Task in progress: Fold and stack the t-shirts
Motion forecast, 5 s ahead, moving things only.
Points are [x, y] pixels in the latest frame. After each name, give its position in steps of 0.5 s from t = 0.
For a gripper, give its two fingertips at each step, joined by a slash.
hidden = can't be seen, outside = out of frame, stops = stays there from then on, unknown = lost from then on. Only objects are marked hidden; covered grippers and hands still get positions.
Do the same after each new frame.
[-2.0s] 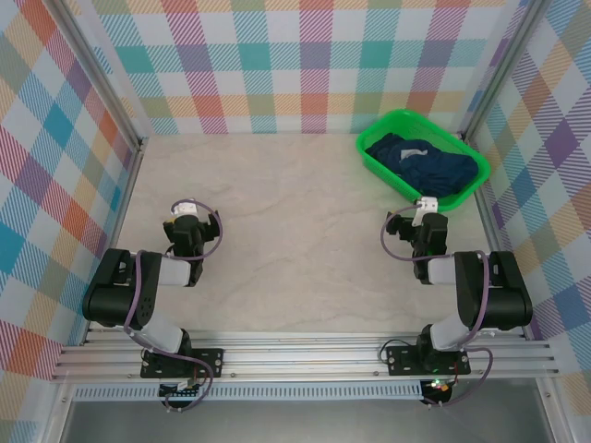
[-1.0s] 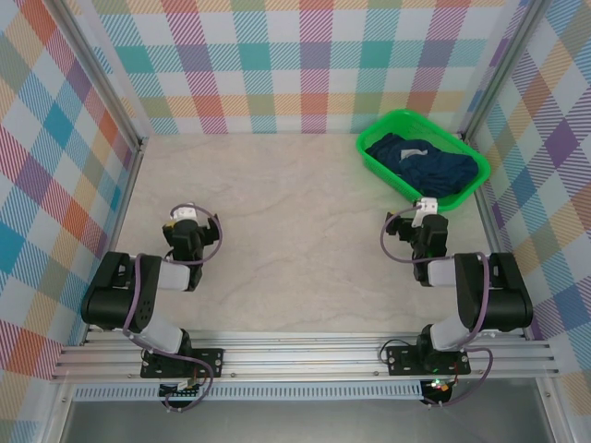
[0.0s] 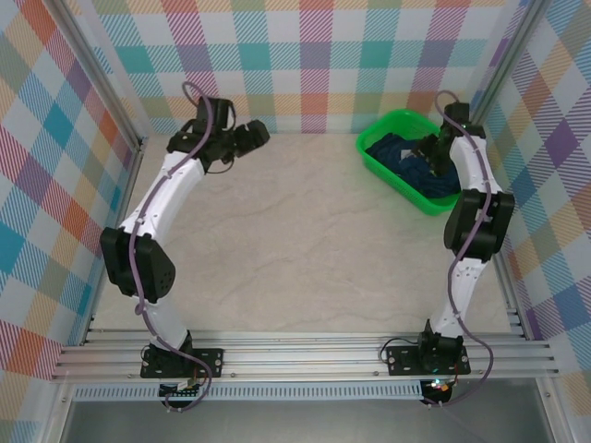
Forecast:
navy blue t-shirt: [425, 166] [425, 166] [424, 165] [398, 92] [288, 191] [287, 201] [285, 211] [283, 211] [273, 190] [273, 189] [262, 196]
robot's left gripper: [240, 147]/[263, 135] [265, 169]/[287, 157] [261, 169]/[282, 158] [245, 175]/[268, 165] [200, 185]/[225, 174] [244, 239]/[269, 237] [272, 215]/[301, 224] [267, 214]/[267, 214] [228, 173]/[229, 173] [170, 146]/[170, 146] [192, 114]/[198, 111]
robot's right gripper: [418, 154]/[432, 167] [407, 160]/[415, 172] [410, 158]/[410, 158] [403, 26]/[403, 26] [282, 152]/[282, 152] [298, 204]/[312, 211] [329, 193]/[343, 202] [328, 200]/[328, 200] [350, 141]/[350, 141] [396, 121]/[396, 121] [344, 113]/[346, 115]

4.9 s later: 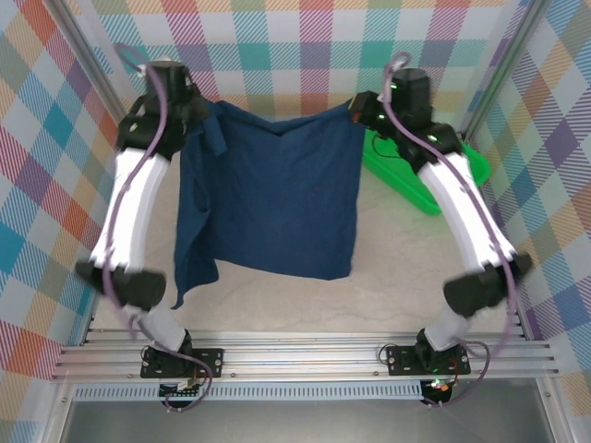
navy blue t-shirt: [266, 194] [246, 203] [248, 204] [248, 204] [248, 204] [252, 205] [271, 208] [289, 212] [300, 214] [295, 213] [282, 217]
green plastic basket: [423, 161] [423, 161] [423, 161] [430, 161] [436, 161] [441, 161] stops
robot's left gripper: [186, 101]/[186, 101] [184, 189]/[206, 181] [184, 243]/[203, 231] [179, 241]/[199, 229] [172, 257]/[194, 247] [176, 239]/[197, 231] [198, 230]/[218, 222] [258, 231]/[277, 234] [263, 228]/[264, 228] [206, 219]/[207, 219] [170, 234]/[177, 232]
robot's right gripper: [357, 102]/[357, 102] [331, 173]/[345, 179] [348, 170]/[357, 177] [371, 166]/[379, 174] [293, 217]/[306, 222] [293, 241]/[303, 244] [365, 240]/[374, 245] [366, 241]/[376, 245] [367, 241]/[376, 245] [367, 241]/[376, 245] [362, 242]/[371, 246]

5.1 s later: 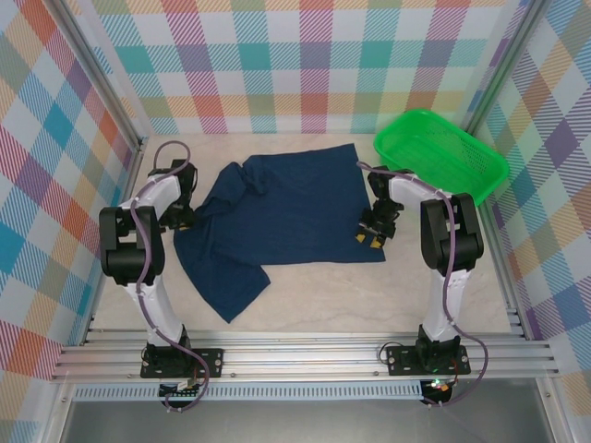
navy blue t-shirt: [280, 218] [280, 218] [280, 217] [280, 217] [280, 216] [280, 216] [279, 216] [280, 216] [280, 214] [277, 204] [252, 177]
robot's left gripper: [161, 232]/[179, 229] [207, 307]/[223, 298] [224, 320]/[233, 313] [230, 319]/[232, 317] [214, 299]/[214, 299] [212, 299]/[212, 299] [212, 298]/[212, 298] [212, 298]/[212, 298] [213, 295]/[214, 295] [211, 235]/[211, 235] [140, 135]/[140, 134]
robot's right gripper: [362, 241]/[371, 245] [362, 218]/[376, 225] [358, 239]/[371, 248] [360, 241]/[373, 249] [381, 254]/[394, 263] [378, 261]/[388, 268] [375, 254]/[383, 260] [373, 255]/[382, 262] [375, 256]/[383, 261] [366, 217]/[366, 217] [380, 132]/[380, 132]

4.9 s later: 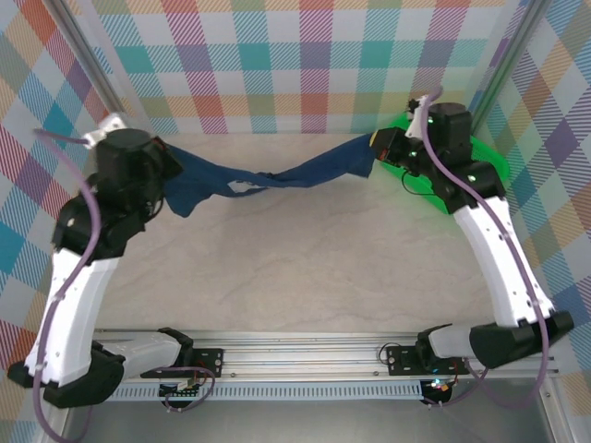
navy blue t-shirt: [257, 174] [231, 187] [246, 160] [256, 180] [264, 203] [275, 210] [281, 214] [281, 214] [281, 215] [278, 217] [265, 227]
robot's left gripper: [158, 147]/[158, 147] [89, 26]/[89, 26] [137, 56]/[137, 56] [103, 39]/[103, 39] [221, 291]/[221, 291] [226, 297]/[226, 297] [242, 296]/[242, 296] [221, 311]/[221, 311] [200, 281]/[213, 268] [190, 272]/[197, 263] [163, 268]/[170, 257]
robot's right gripper: [374, 139]/[374, 139] [383, 102]/[383, 102] [343, 86]/[343, 86] [378, 73]/[378, 73] [362, 237]/[362, 237] [382, 260]/[382, 260] [395, 266]/[395, 266] [396, 259]/[396, 259] [389, 245]/[401, 251] [369, 246]/[381, 251] [346, 236]/[358, 241]

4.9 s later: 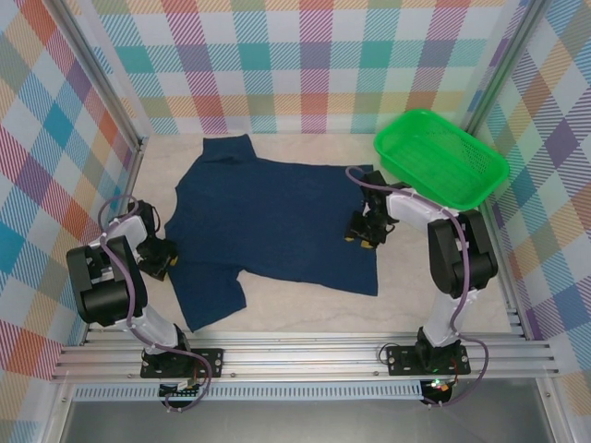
navy blue t-shirt: [265, 227] [264, 227] [257, 228] [252, 228] [255, 226] [261, 221] [273, 212] stops
robot's left gripper: [165, 275]/[172, 265] [188, 197]/[195, 187] [180, 198]/[183, 191] [163, 221]/[163, 221] [179, 171]/[181, 166] [211, 171]/[212, 169] [239, 152]/[242, 143] [197, 175]/[206, 160] [206, 325]/[217, 312] [206, 319]/[214, 309] [212, 315]/[214, 313]
robot's right gripper: [350, 239]/[362, 244] [342, 227]/[354, 231] [332, 213]/[343, 218] [324, 205]/[335, 210] [321, 204]/[332, 209] [327, 196]/[337, 201] [344, 187]/[354, 193] [354, 170]/[366, 177] [354, 249]/[366, 258] [348, 256]/[358, 265] [350, 256]/[361, 266]

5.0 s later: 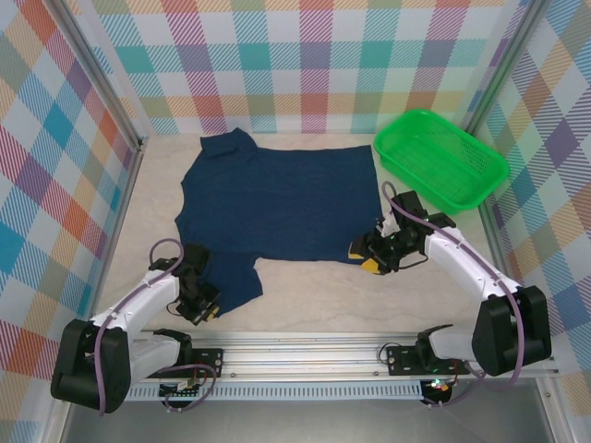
navy blue t-shirt: [275, 210] [275, 210] [275, 210] [275, 211] [278, 216] [282, 219] [284, 210] [284, 205] [284, 201] stops
robot's left gripper: [212, 315]/[213, 313] [206, 303]/[206, 303] [204, 304]/[204, 304] [204, 301]/[204, 301] [210, 313]/[211, 313] [221, 261]/[221, 261] [219, 190]/[219, 189] [208, 183]/[208, 183] [197, 179]/[197, 179] stops
robot's right gripper: [350, 256]/[362, 266] [378, 253]/[390, 263] [384, 262]/[394, 270] [385, 258]/[389, 260] [396, 263]/[396, 263] [396, 267]/[396, 267] [391, 237]/[391, 237] [390, 226]/[390, 226] [392, 217]/[392, 217] [390, 210]/[390, 210] [388, 207]/[390, 208]

